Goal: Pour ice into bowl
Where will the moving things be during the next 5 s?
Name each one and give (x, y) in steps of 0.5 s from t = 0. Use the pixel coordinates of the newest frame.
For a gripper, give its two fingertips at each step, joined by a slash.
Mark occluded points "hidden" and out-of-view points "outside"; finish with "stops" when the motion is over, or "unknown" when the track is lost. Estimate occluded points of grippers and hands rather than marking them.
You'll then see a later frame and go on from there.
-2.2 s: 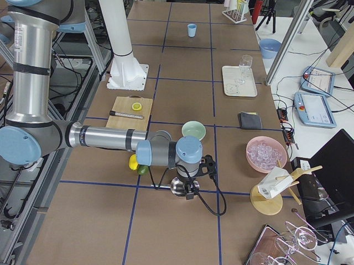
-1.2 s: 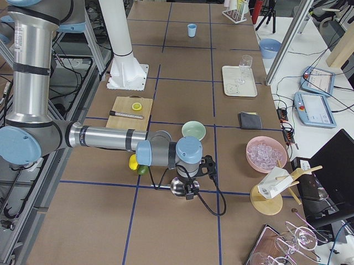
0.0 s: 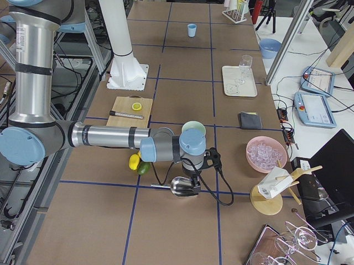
light green bowl: (194, 131) (194, 131) (194, 131) (194, 131) (194, 131) (194, 129) (194, 127) (196, 101) (198, 74) (195, 64) (193, 65)
robot's right gripper: (190, 169)/(195, 188) (195, 146)/(202, 164) (193, 131)/(196, 145) (189, 130)/(192, 143) (191, 132)/(193, 144) (193, 134)/(195, 144) (196, 135)/(196, 135) (200, 110)/(200, 111) (196, 82)/(196, 83) (193, 70)/(193, 70) (191, 71)/(191, 72)

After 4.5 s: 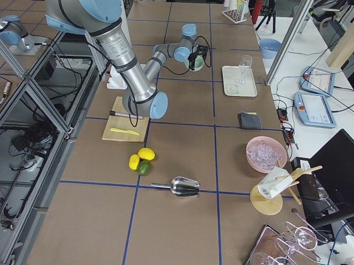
robot's left gripper: outside outside outside outside outside outside outside outside (204, 5)/(201, 9) (198, 13)/(196, 17) (195, 16)/(194, 21)
robot's right gripper: (193, 70)/(193, 70) (191, 72)/(191, 72) (191, 71)/(190, 74) (204, 66)/(203, 76) (222, 87)/(225, 100) (226, 132)/(234, 147) (211, 169)/(217, 188) (206, 174)/(211, 194) (203, 177)/(208, 197) stops

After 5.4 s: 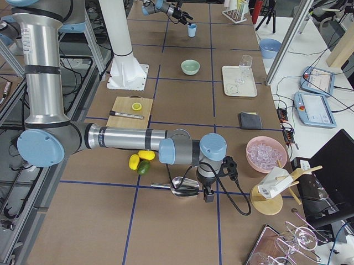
light blue cup: (192, 30) (192, 30) (192, 30) (192, 30) (192, 30) (192, 30) (193, 29) (196, 30) (200, 36) (203, 41) (202, 45)
robot's left gripper: (194, 18)/(192, 23) (194, 23)/(192, 29) (194, 26)/(193, 32) (194, 27)/(193, 33) (194, 28)/(193, 34) (195, 30)/(194, 34) (195, 29)/(194, 33) (200, 26)/(197, 32) (207, 31)/(202, 38) (211, 39)/(206, 47) (210, 43)/(205, 51)

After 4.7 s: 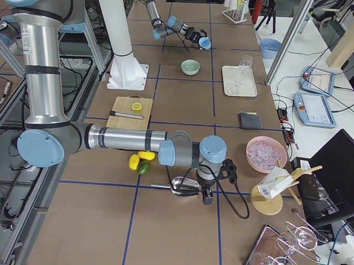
light blue cup: (205, 43) (200, 46) (196, 49) (194, 51) (195, 50) (196, 51) (197, 50) (199, 47) (200, 44) (201, 41) (202, 37)
robot's left gripper: (211, 40)/(207, 48) (209, 44)/(204, 52) (202, 45)/(199, 52) (199, 46)/(197, 52) (202, 45)/(199, 51) (203, 47)/(201, 51) (203, 47)/(202, 50) (203, 45)/(202, 48) (207, 38)/(205, 44) (211, 40)/(207, 48) (208, 36)/(203, 43)
robot's right gripper: (201, 180)/(205, 200) (200, 182)/(204, 202) (198, 184)/(202, 204) (197, 185)/(200, 206) (197, 186)/(200, 207) (197, 186)/(200, 207) (197, 186)/(200, 207) (197, 186)/(199, 207) (196, 187)/(198, 208) stops

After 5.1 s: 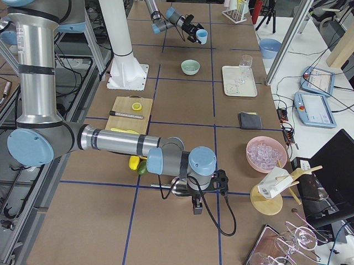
light blue cup: (202, 36) (201, 33) (201, 30) (199, 30) (196, 30) (194, 29) (192, 30) stops
robot's left gripper: (208, 35)/(203, 42) (205, 30)/(202, 35) (204, 25)/(203, 30) (201, 30)/(200, 35) (198, 29)/(197, 33) (196, 28)/(195, 33) (195, 30)/(193, 34) (195, 27)/(194, 33) (197, 21)/(196, 26) (197, 20)/(195, 25) (206, 14)/(201, 21)

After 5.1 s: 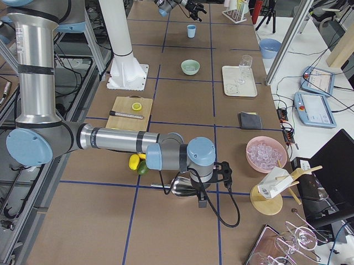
robot's left gripper: (207, 12)/(203, 19) outside/(209, 7) outside outside outside stops
robot's right gripper: (200, 181)/(202, 202) (205, 159)/(210, 178) (205, 128)/(210, 144) (203, 99)/(208, 113) (194, 76)/(196, 88) (189, 64)/(190, 74) (194, 63)/(193, 71) (193, 68)/(192, 75) (191, 72)/(191, 76) (191, 73)/(191, 74) (195, 72)/(195, 72)

